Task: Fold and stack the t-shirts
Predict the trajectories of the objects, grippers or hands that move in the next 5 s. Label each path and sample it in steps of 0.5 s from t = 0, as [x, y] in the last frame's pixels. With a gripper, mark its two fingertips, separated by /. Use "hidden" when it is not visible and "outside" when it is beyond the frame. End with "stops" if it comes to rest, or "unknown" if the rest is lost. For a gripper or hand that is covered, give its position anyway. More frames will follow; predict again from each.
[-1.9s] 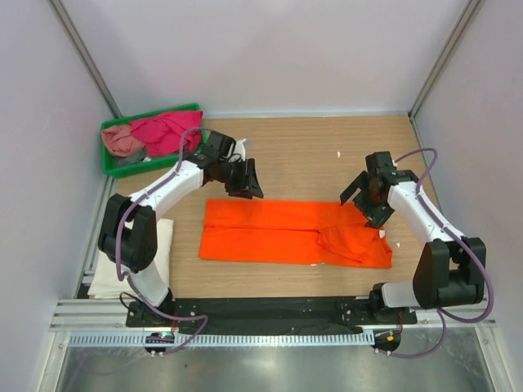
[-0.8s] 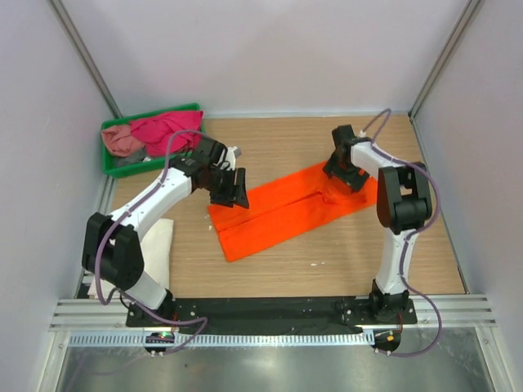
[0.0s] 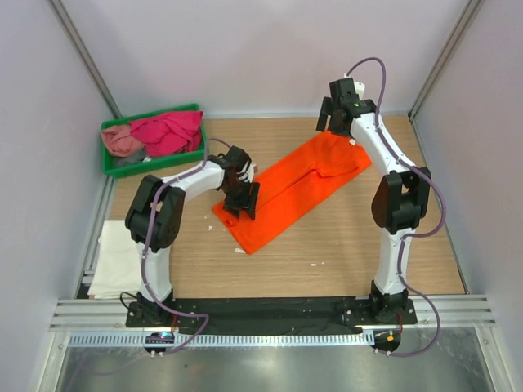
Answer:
orange t-shirt: [290, 190] [309, 207] [302, 211] [292, 203] [290, 199] [290, 198] [290, 199] [289, 199] [290, 200] [290, 200] [285, 195]
robot's left gripper: [242, 217]/[255, 219] [279, 254]/[292, 255] [265, 204]/[277, 203] [234, 216]/[246, 210] [241, 229]/[250, 224] [246, 254]/[257, 249] [247, 259]/[257, 254] [252, 262]/[252, 262] [249, 268]/[255, 265] [252, 275]/[259, 272] [239, 265]/[249, 262]
robot's right gripper: [324, 131]/[350, 136] [317, 152]/[342, 157] [307, 168]/[330, 169] [273, 159]/[297, 156] [290, 159]/[307, 161] [281, 255]/[282, 255] [273, 256]/[273, 256] [280, 272]/[280, 272] [277, 245]/[289, 250] [281, 179]/[305, 182] [276, 171]/[298, 171]

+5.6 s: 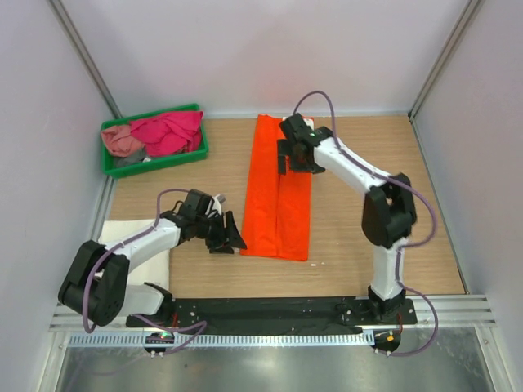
orange t-shirt: [279, 188] [279, 188] [279, 188] [279, 192] [279, 200] [280, 208] [280, 202] [280, 182] [281, 176] [280, 174] [280, 170]
robot's left gripper: [235, 252]/[246, 247] [234, 249]/[244, 245] [240, 241]/[249, 237] [243, 239]/[249, 237] [247, 243]/[247, 243] [246, 259]/[246, 259] [248, 265]/[248, 265] [261, 190]/[261, 190] [257, 181]/[257, 181] [256, 178]/[256, 178] [255, 174]/[258, 170]
robot's right gripper: [286, 173]/[312, 172] [307, 243]/[322, 247] [300, 242]/[309, 246] [300, 241]/[308, 245] [302, 248]/[302, 248] [310, 269]/[310, 269] [309, 273]/[309, 273] [307, 206]/[307, 206] [305, 192]/[305, 192] [305, 188]/[305, 188] [305, 183]/[307, 185]

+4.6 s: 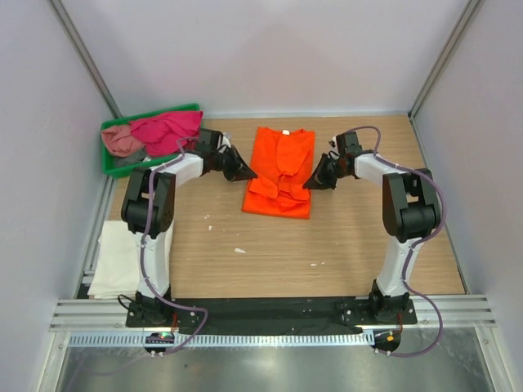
robot's left gripper: [257, 176]/[257, 176] [253, 172]/[258, 167] [242, 173]/[248, 170] [252, 201]/[257, 197] [251, 200]/[257, 196] [251, 197]/[258, 192] [257, 189]/[260, 186] [251, 196]/[256, 193] [252, 191]/[259, 187] [245, 200]/[252, 197] [244, 204]/[250, 201]
robot's right gripper: [305, 187]/[305, 187] [304, 180]/[309, 184] [315, 180]/[322, 184] [282, 197]/[295, 200] [282, 189]/[295, 191] [283, 144]/[301, 146] [285, 184]/[297, 184] [271, 166]/[286, 166] [287, 158]/[305, 160] [301, 215]/[310, 217] [304, 209]/[315, 212]

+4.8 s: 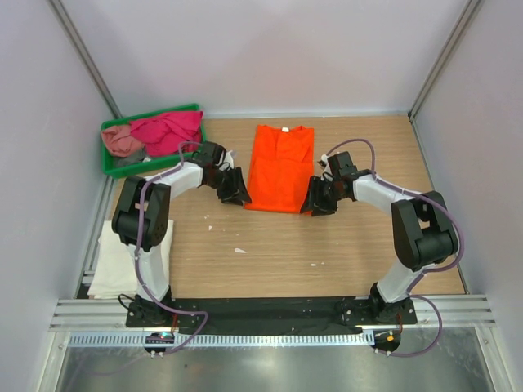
robot's left gripper: [244, 203]/[251, 201] [245, 205]/[250, 203] [247, 207]/[250, 205] [248, 207]/[248, 207] [245, 217]/[246, 217] [245, 187]/[253, 184] [248, 173]/[256, 169] [254, 171]/[261, 168] [257, 172]/[259, 170] [256, 170]/[256, 170] [252, 172]/[252, 172]
robot's right gripper: [302, 211]/[312, 214] [304, 210]/[313, 213] [303, 206]/[311, 208] [306, 211]/[309, 212] [309, 218]/[310, 219] [311, 185]/[321, 189] [306, 171]/[316, 175] [308, 171]/[316, 174] [307, 173]/[313, 175] [309, 171]/[309, 171] [306, 167]/[306, 167]

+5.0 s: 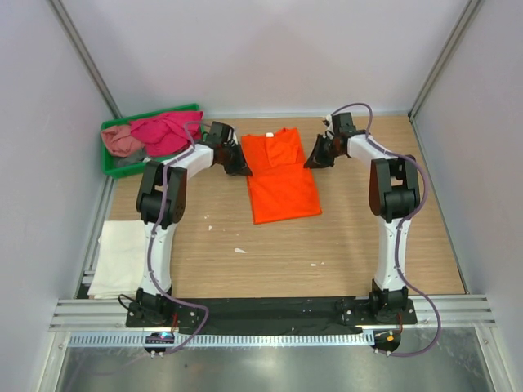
orange t-shirt: [280, 176] [272, 175] [272, 178] [272, 198] [271, 207] [272, 207] [274, 205] [274, 205] [274, 206] [275, 207] [271, 209]
robot's left gripper: [251, 174]/[251, 173] [237, 169]/[245, 167] [252, 196]/[254, 196] [248, 232]/[250, 231] [252, 211]/[254, 211] [243, 212]/[245, 210] [253, 228]/[253, 228] [261, 246]/[261, 246] [258, 253]/[258, 253] [256, 253]/[256, 253] [246, 246]/[254, 243]
robot's right gripper: [306, 167]/[306, 167] [309, 159]/[319, 163] [300, 196]/[300, 196] [304, 230]/[304, 230] [297, 206]/[298, 207] [300, 204]/[301, 204] [295, 221]/[297, 221] [276, 255]/[276, 255] [275, 256]/[275, 256] [303, 257]/[303, 257] [313, 243]/[320, 249]

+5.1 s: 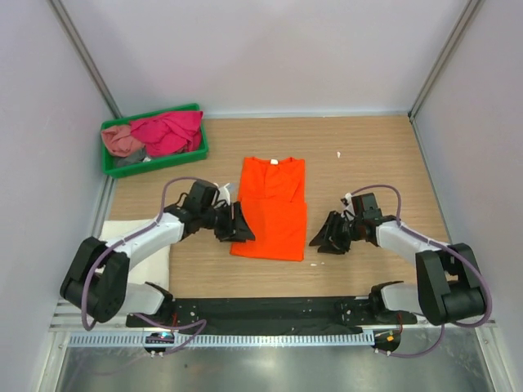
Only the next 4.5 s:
orange t-shirt: [270, 210] [270, 210] [270, 210] [270, 210] [270, 210] [269, 218] [267, 226] [263, 203] [258, 181] [253, 167]
robot's left gripper: [246, 240]/[254, 237] [224, 243]/[235, 239] [230, 245]/[239, 241] [235, 245]/[241, 242] [238, 245]/[238, 245] [236, 254]/[236, 254] [235, 261]/[235, 261] [242, 210]/[242, 210] [229, 154]/[232, 149] [211, 165]/[229, 152]
robot's right gripper: [310, 244]/[318, 250] [300, 246]/[308, 250] [297, 245]/[304, 249] [293, 244]/[299, 248] [296, 248]/[296, 248] [301, 255]/[301, 255] [301, 263]/[301, 263] [290, 213]/[290, 213] [282, 142]/[287, 150] [281, 155]/[292, 163]

